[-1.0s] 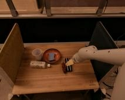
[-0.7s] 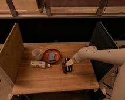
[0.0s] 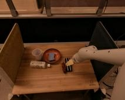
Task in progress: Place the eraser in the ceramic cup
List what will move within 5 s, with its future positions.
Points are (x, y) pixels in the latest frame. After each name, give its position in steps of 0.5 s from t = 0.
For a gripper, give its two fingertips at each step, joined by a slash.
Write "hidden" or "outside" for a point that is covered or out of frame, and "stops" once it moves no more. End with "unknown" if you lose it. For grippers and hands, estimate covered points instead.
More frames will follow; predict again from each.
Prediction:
robot's right gripper: (67, 65)/(76, 58) (67, 65)/(76, 58) (67, 65)/(76, 58) (65, 61)/(76, 56) (67, 62)/(77, 59) (67, 64)/(78, 61) (67, 64)/(78, 61) (67, 63)/(78, 60) (66, 64)/(77, 61) (65, 66)/(73, 64) (68, 63)/(69, 63)

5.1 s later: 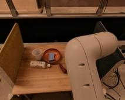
black-and-white striped eraser: hidden hidden (65, 51) (58, 50) (59, 48) (48, 46) (38, 44) (36, 43) (38, 44) (35, 46) (34, 47)
robot's right gripper: (68, 63)/(69, 63) (69, 58)/(69, 58) (64, 49)/(65, 48) (56, 49)/(57, 48) (57, 46)/(58, 46) (43, 41)/(44, 40) (32, 43)/(32, 42) (34, 42)/(35, 41) (37, 42)/(37, 42) (33, 45)/(33, 44) (31, 46)/(32, 44)

